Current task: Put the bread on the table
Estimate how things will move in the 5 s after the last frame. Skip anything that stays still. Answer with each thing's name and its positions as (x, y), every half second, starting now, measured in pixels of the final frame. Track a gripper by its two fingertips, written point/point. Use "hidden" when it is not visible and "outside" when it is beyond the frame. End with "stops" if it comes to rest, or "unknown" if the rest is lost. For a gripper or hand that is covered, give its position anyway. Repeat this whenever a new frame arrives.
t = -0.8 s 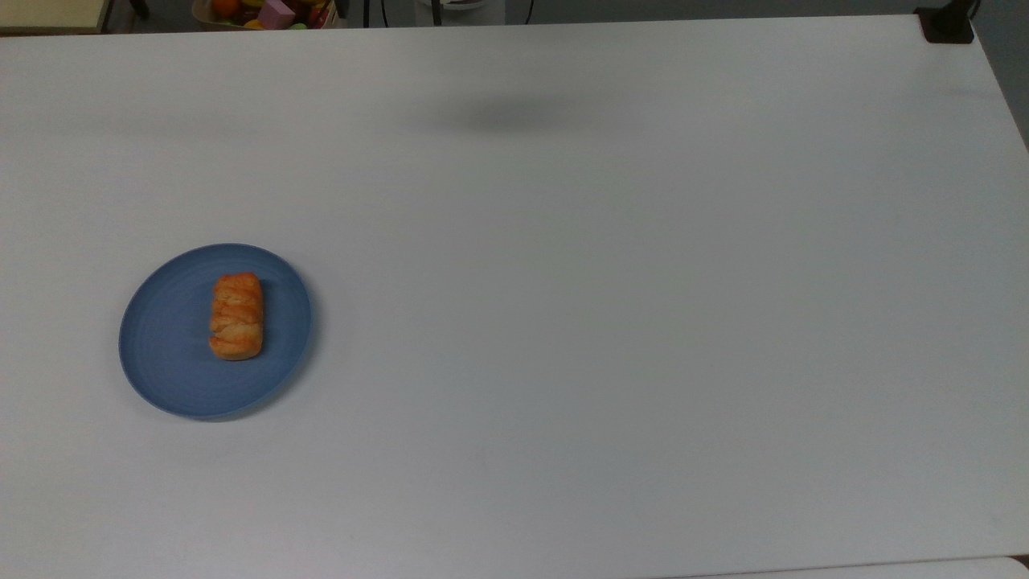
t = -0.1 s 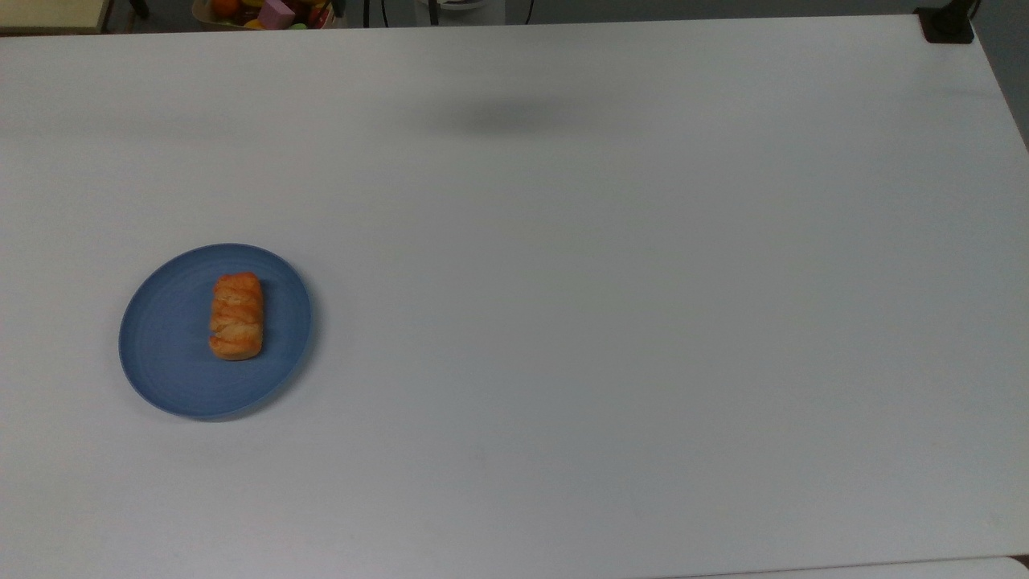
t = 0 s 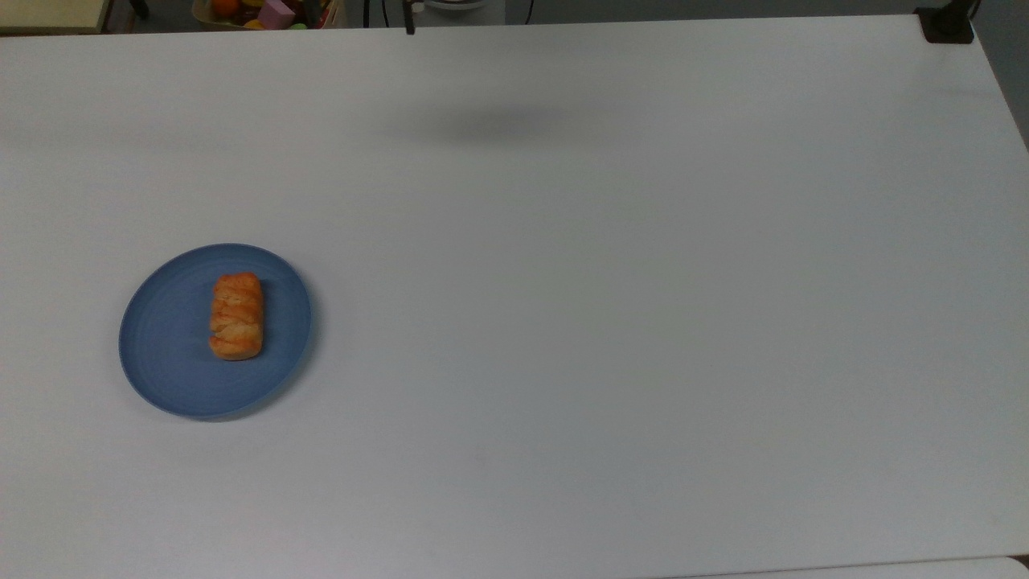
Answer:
golden bread pastry: (236, 317) (236, 317) (236, 317) (236, 317) (235, 318) (222, 309) (205, 283) (196, 223) (211, 176) (215, 156) (218, 147)
gripper: (319, 20)/(407, 30) (205, 128)/(292, 140) (169, 238)/(251, 244) (186, 308)/(261, 313) (210, 325)/(265, 328) (209, 327)/(246, 330) (186, 290)/(227, 294) (183, 235)/(222, 240) (204, 180)/(239, 185) (203, 163)/(237, 166) (193, 150)/(240, 155)

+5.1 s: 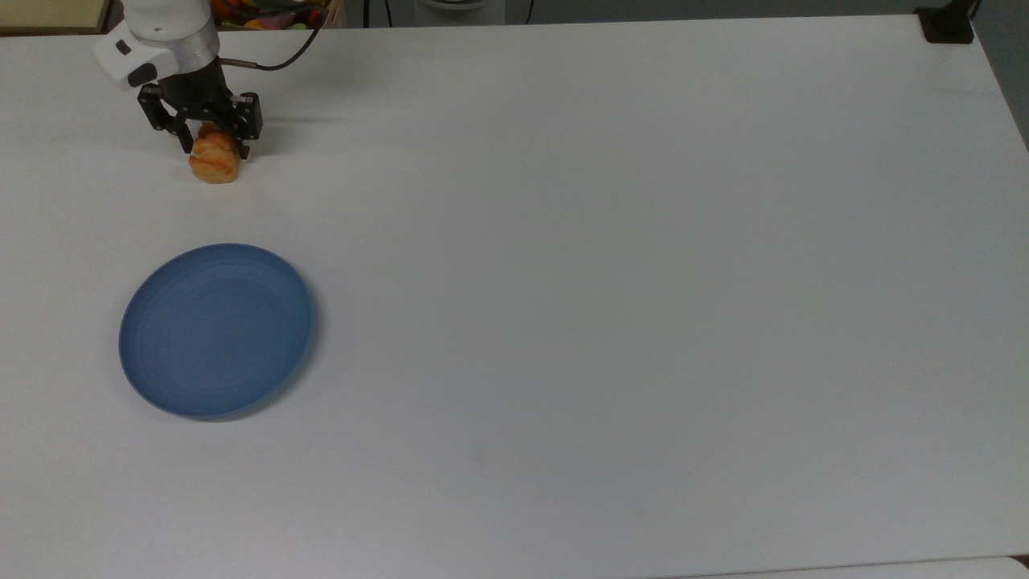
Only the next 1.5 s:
gripper: (191, 149)/(242, 155) (171, 137)/(238, 144) (180, 105)/(257, 114) (325, 91)/(408, 100)

